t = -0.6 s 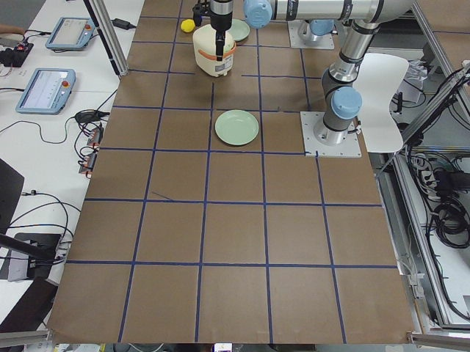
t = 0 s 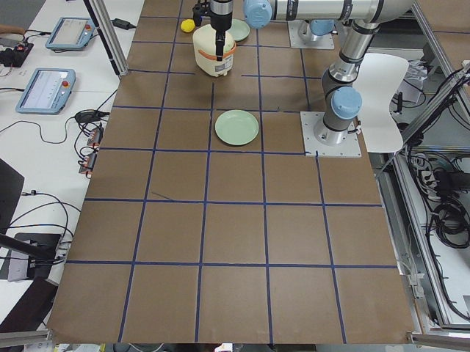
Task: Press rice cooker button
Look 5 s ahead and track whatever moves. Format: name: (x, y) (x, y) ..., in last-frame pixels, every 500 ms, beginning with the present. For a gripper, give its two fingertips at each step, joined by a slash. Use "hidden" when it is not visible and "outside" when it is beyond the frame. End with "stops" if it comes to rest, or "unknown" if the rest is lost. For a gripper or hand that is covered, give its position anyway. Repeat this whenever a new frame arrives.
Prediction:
left gripper: outside outside (203, 7)/(205, 7) (203, 12)/(205, 12) (203, 16)/(205, 16) (203, 19)/(205, 19) (203, 22)/(205, 22) (203, 25)/(205, 25) (203, 28)/(205, 28) (203, 26)/(205, 26) (203, 21)/(205, 21)

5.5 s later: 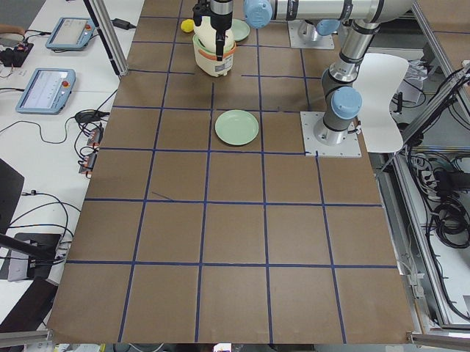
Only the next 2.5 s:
white rice cooker lid: (214, 33) (220, 29) stops

